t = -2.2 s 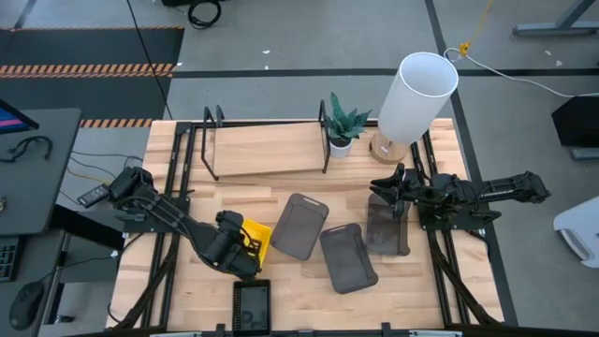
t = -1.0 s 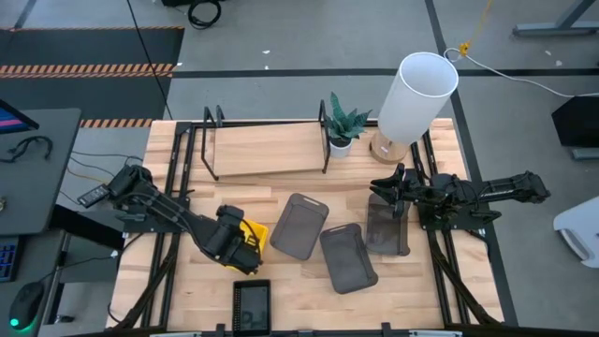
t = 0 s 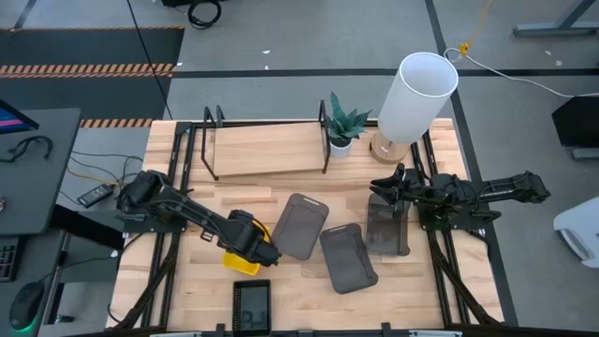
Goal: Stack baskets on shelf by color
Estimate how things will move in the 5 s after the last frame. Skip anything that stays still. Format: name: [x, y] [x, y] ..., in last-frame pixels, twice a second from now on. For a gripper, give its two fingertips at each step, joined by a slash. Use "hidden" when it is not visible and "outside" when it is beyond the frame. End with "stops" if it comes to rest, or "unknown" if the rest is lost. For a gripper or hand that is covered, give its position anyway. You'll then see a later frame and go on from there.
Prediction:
robot's left gripper: [229, 241]/[232, 242] [230, 242]/[230, 242] [229, 235]/[229, 235] [221, 227]/[221, 227] [231, 237]/[231, 237] [228, 244]/[228, 244] [233, 248]/[233, 248] [229, 245]/[236, 247] [231, 233]/[240, 236] [230, 235]/[241, 239] [236, 226]/[237, 226]

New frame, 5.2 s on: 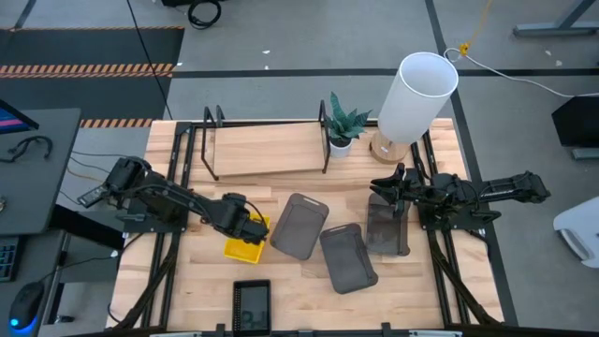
yellow basket: [247, 237] [264, 202] [281, 167] [295, 139] [301, 139] [305, 140] [306, 144] stops
robot's left gripper: [234, 219]/[235, 219] [238, 192]/[239, 192] [263, 145]/[264, 145] [283, 125]/[284, 125] [291, 129]/[292, 129] [291, 133]/[292, 133] [289, 134]/[296, 133] [290, 134]/[300, 134] [288, 151]/[298, 151] [292, 154]/[303, 155] [291, 155]/[301, 156]

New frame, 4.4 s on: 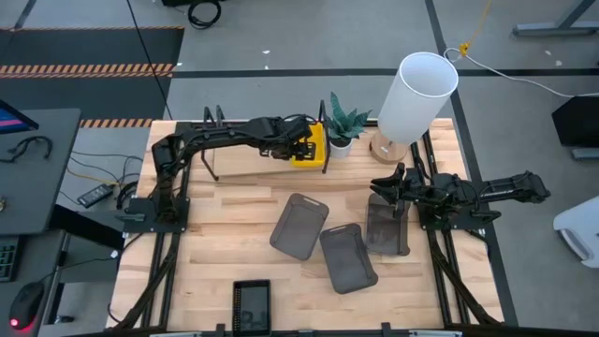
robot's left gripper: [291, 154]/[301, 155] [293, 154]/[303, 155] [290, 158]/[297, 159] [294, 163]/[301, 163] [293, 159]/[300, 160] [296, 150]/[302, 154] [316, 164]/[317, 172] [318, 171]/[319, 177] [313, 216]/[313, 219] [291, 286]/[292, 288] outside

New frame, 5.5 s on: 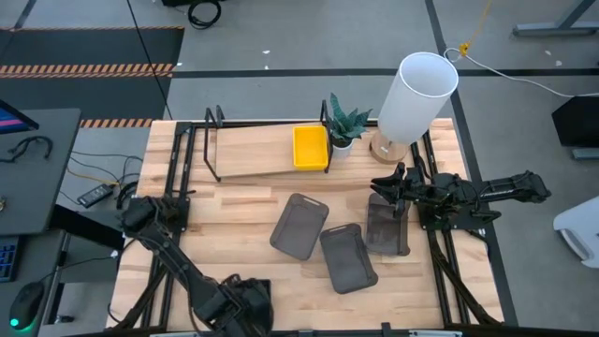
black basket: [252, 308] [252, 308] [252, 308] [252, 306] [251, 289] [250, 262] [255, 211] [262, 166] [268, 150] [273, 149] [276, 148]
robot's left gripper: [255, 310]/[255, 311] [252, 289]/[254, 299] [255, 274]/[257, 289] [252, 274]/[253, 285] [249, 279]/[249, 280] [245, 243]/[246, 245] [250, 186]/[250, 188] [257, 144]/[257, 145] [268, 127]/[268, 128] [273, 132]/[273, 133] [276, 130]/[276, 131]

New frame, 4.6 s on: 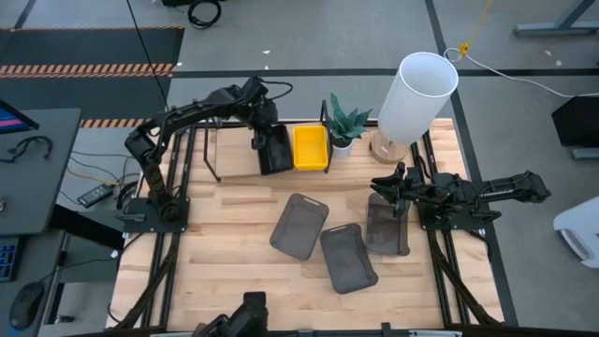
robot's left gripper: [274, 132]/[274, 133] [275, 130]/[275, 131] [273, 126]/[275, 135] [283, 153]/[284, 161] [292, 190]/[292, 198] [292, 210]/[291, 218] [303, 229]/[302, 237] [299, 242]/[296, 257] [294, 246]/[292, 258] [291, 252]/[290, 255] [289, 252]/[289, 252]

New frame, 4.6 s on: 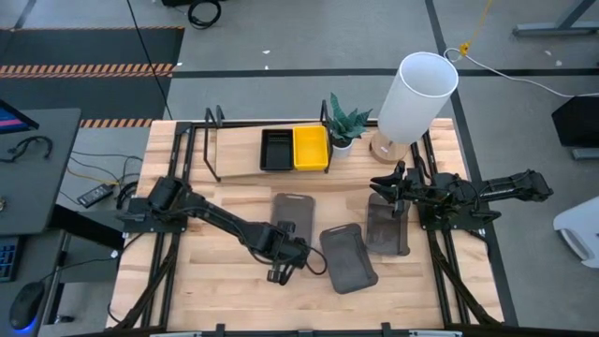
translucent gray basket: [291, 225] [305, 232] [319, 239] [331, 243] [342, 245] [345, 244] [340, 241] [331, 241] [321, 237] [316, 232] [312, 229]
translucent gray basket: [348, 258] [348, 258] [348, 258] [348, 258] [348, 258] [348, 258] [344, 254] [334, 247] [324, 244] [321, 242] [314, 236]
robot's left gripper: [291, 254]/[290, 255] [291, 252]/[291, 253] [318, 267]/[318, 268] [331, 275]/[331, 275] [350, 274]/[350, 274] [358, 277]/[358, 277] [354, 272]/[354, 273] [344, 274]/[344, 275] [333, 270]/[334, 270] [330, 264]/[330, 265] [325, 260]/[325, 261]

